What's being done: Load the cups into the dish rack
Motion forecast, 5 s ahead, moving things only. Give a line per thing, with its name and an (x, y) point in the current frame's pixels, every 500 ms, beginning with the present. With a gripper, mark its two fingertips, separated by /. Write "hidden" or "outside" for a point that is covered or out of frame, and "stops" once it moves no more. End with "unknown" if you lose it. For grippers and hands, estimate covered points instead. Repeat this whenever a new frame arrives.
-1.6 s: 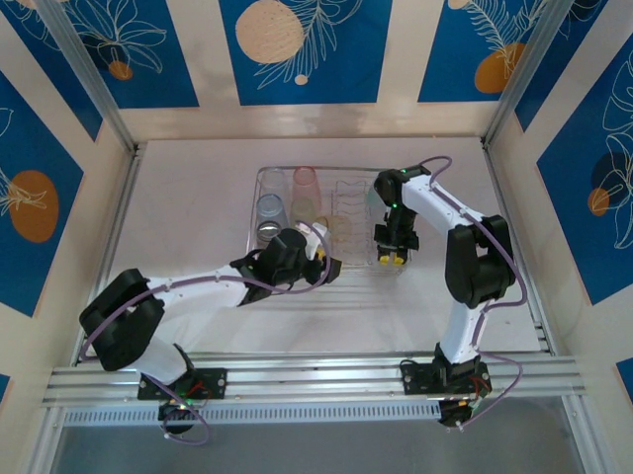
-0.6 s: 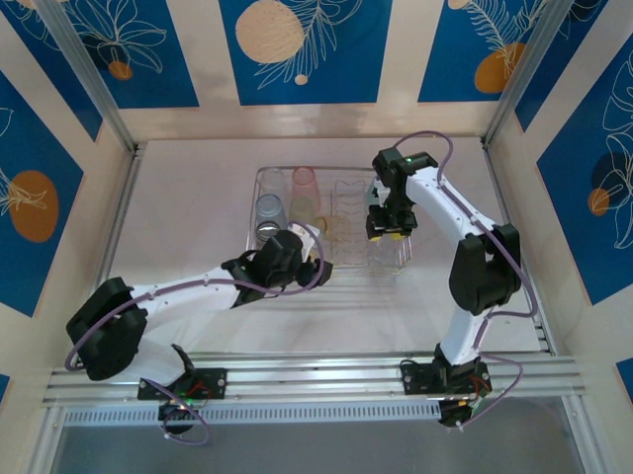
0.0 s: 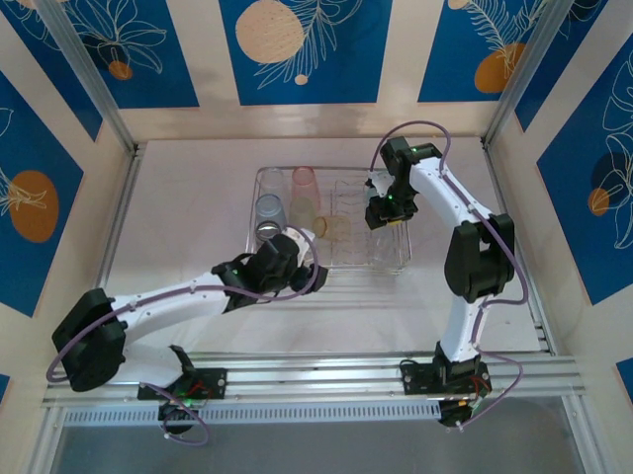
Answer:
clear faceted cup: (385, 252) (385, 252) (385, 252) (386, 252) (386, 249) (380, 231) (374, 213) (365, 213) (356, 223) (356, 220) hidden
robot's left gripper: (305, 261)/(324, 271) (296, 258)/(317, 268) (296, 258)/(317, 268) (295, 260)/(316, 270) (298, 257)/(326, 277) (340, 231)/(353, 271) (350, 211)/(355, 250) (337, 201)/(348, 240) (348, 211)/(353, 243) (350, 214)/(353, 231) (351, 185)/(362, 195)
robot's right gripper: (374, 228)/(389, 224) (370, 234)/(383, 230) (369, 244)/(382, 239) (374, 251)/(385, 248) (388, 241)/(388, 241) (376, 202)/(376, 202) (375, 201)/(375, 201) (378, 210)/(378, 210) (364, 221)/(364, 221) (363, 217)/(363, 217) (414, 196)/(424, 202)

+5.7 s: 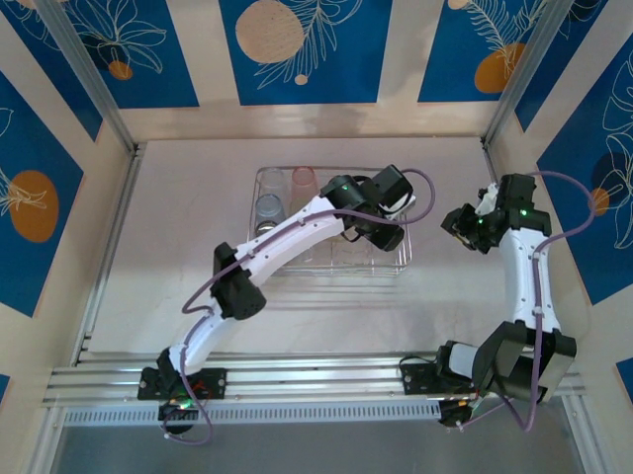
wire dish rack: (329, 220) (329, 220) (329, 220) (323, 224) (312, 231) (307, 235) stops
amber cup: hidden hidden (333, 228) (325, 232) (312, 238) (306, 242) hidden hidden hidden hidden (306, 243)
pink cup: (306, 189) (306, 189) (306, 189) (300, 191) (290, 196) stops
blue cup: (271, 213) (271, 213) (271, 213) (265, 216) (253, 220) (247, 222) stops
smoky gray cup: (270, 243) (270, 243) (270, 243) (262, 246) (248, 250) (242, 252) stops
pale yellow cup: (303, 217) (303, 217) hidden hidden hidden hidden (278, 227) (278, 227) (278, 227) (280, 228) hidden
teal cup: hidden (382, 191) (382, 191) (377, 196) (368, 203) (365, 207) hidden (364, 207) stops
clear tall cup: (274, 188) (274, 188) (274, 188) (269, 189) (260, 192) stops
clear faceted cup: (302, 247) (302, 247) (302, 247) (294, 250) (280, 255) (273, 257) hidden hidden hidden hidden (274, 258)
robot's left gripper: (378, 229)/(391, 239) (372, 232)/(385, 242) (369, 231)/(382, 240) (345, 227)/(359, 235) (339, 234)/(354, 241) (333, 245)/(348, 252) (351, 253)/(364, 262) (351, 256)/(365, 265) (351, 254)/(364, 263) (343, 246)/(367, 264) (338, 228)/(369, 249)
robot's right gripper: (444, 226)/(453, 232) (424, 230)/(434, 238) (404, 213)/(412, 217) (403, 216)/(403, 216) (387, 234)/(387, 234) (381, 232)/(393, 234) (422, 234)/(434, 239) (420, 242)/(431, 247) (417, 244)/(429, 249) (414, 246)/(425, 251) (408, 241)/(422, 245)

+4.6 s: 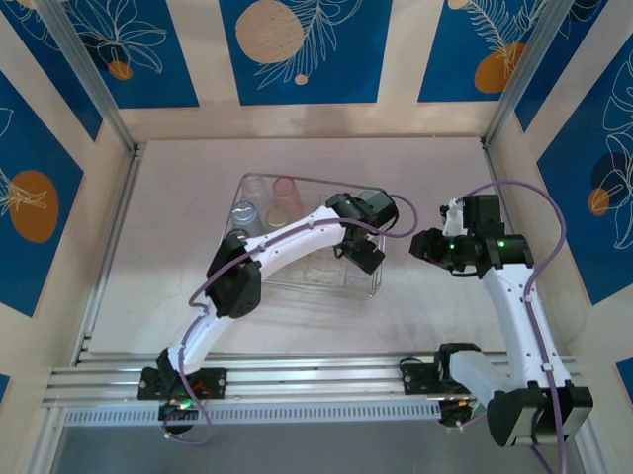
amber cup: hidden (306, 243) (306, 243) (306, 243) (306, 243) (306, 243) (306, 242) (310, 239) (317, 237) (324, 235) (321, 243)
robot's left gripper: (341, 244)/(368, 265) (331, 217)/(364, 238) (208, 213)/(251, 216) (179, 238)/(222, 237) (177, 245)/(220, 244) (180, 245)/(222, 244) (185, 245)/(227, 245) (186, 247)/(227, 246) (192, 247)/(232, 247) (210, 249)/(248, 251) (218, 248)/(256, 252)
robot's right gripper: (413, 248)/(424, 252) (401, 238)/(417, 241) (336, 250)/(351, 226) (310, 245)/(312, 215) (300, 251)/(299, 222) (299, 260)/(298, 232) (299, 256)/(299, 233) (302, 252)/(302, 229) (309, 244)/(315, 222) (316, 243)/(325, 223) (313, 250)/(323, 229)

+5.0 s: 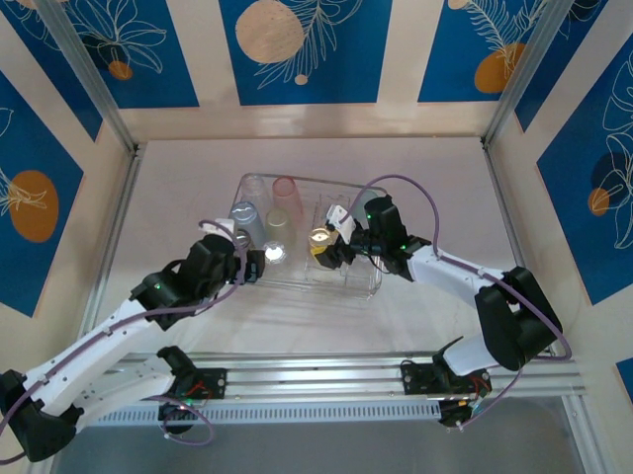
amber cup: (321, 243) (310, 250) (310, 252) (311, 253) (312, 254) (312, 254) (314, 253) (320, 252) stops
smoky gray cup: (241, 253) hidden hidden (241, 253) (241, 253) (241, 253) (244, 253) (251, 254) stops
robot's left gripper: (218, 248)/(256, 252) (231, 248)/(267, 254) (258, 233)/(294, 240) (284, 233)/(318, 239) (286, 239)/(320, 245) (292, 240)/(324, 245) (296, 243)/(324, 245) (309, 241)/(328, 241) (312, 237)/(332, 238) (296, 237)/(324, 239) (301, 240)/(330, 241)
robot's right gripper: (313, 250)/(323, 229) (317, 251)/(328, 229) (319, 252)/(329, 227) (337, 261)/(350, 232) (336, 265)/(348, 235) (335, 268)/(347, 238) (337, 265)/(350, 235) (339, 261)/(354, 231) (340, 260)/(355, 232) stops

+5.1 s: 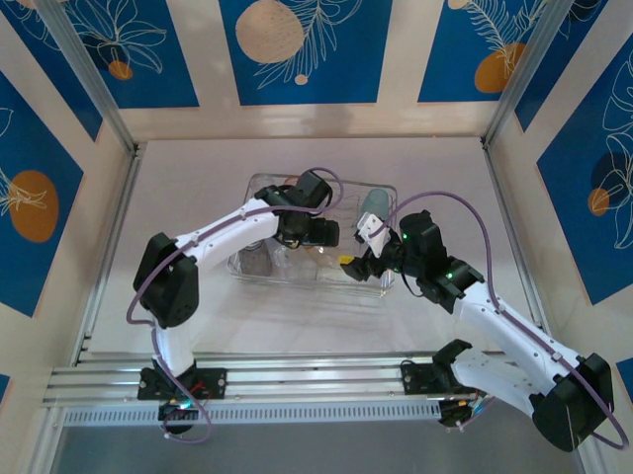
amber cup: (323, 252) (323, 252) (327, 252) (333, 252) (339, 252) (342, 252) (346, 251) (345, 252) (343, 253) (359, 248) (379, 241)
clear faceted cup: (285, 261) (287, 261) (291, 262) (297, 263) stops
robot's left gripper: (303, 240)/(331, 241) (306, 241)/(335, 242) (311, 243)/(338, 242) (319, 245)/(342, 244) (325, 243)/(345, 242) (331, 240)/(352, 241) (335, 239)/(357, 242) (332, 242)/(354, 246) (334, 242)/(352, 246) (331, 238)/(349, 243) (362, 229)/(381, 237)
robot's right gripper: (341, 256)/(358, 230) (341, 256)/(358, 230) (341, 256)/(359, 230) (343, 254)/(360, 228) (364, 233)/(390, 213) (380, 229)/(409, 216) (385, 233)/(412, 226) (382, 237)/(409, 229) (382, 237)/(409, 229) (387, 235)/(416, 227) (411, 221)/(443, 216)

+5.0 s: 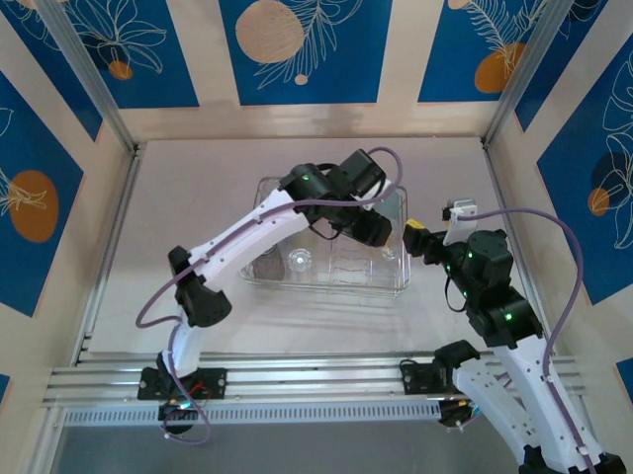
amber cup: (379, 241) (382, 264) (381, 264) (384, 262) (380, 266) (379, 269) stops
robot's left gripper: (363, 229)/(381, 238) (373, 252)/(390, 262) (374, 255)/(391, 264) (376, 251)/(393, 261) (374, 255)/(391, 265) (374, 255)/(390, 266) (370, 261)/(385, 273) (371, 263)/(386, 275) (371, 262)/(390, 278) (360, 247)/(389, 271) (235, 186)/(275, 199)
robot's right gripper: (411, 221)/(444, 216) (436, 223)/(471, 223) (440, 222)/(463, 231) (427, 215)/(443, 225) (407, 212)/(418, 216) (404, 216)/(404, 217) (400, 217)/(400, 217) (398, 215)/(399, 216) (401, 214)/(403, 216) (400, 212)/(411, 217) (417, 222)/(437, 227)

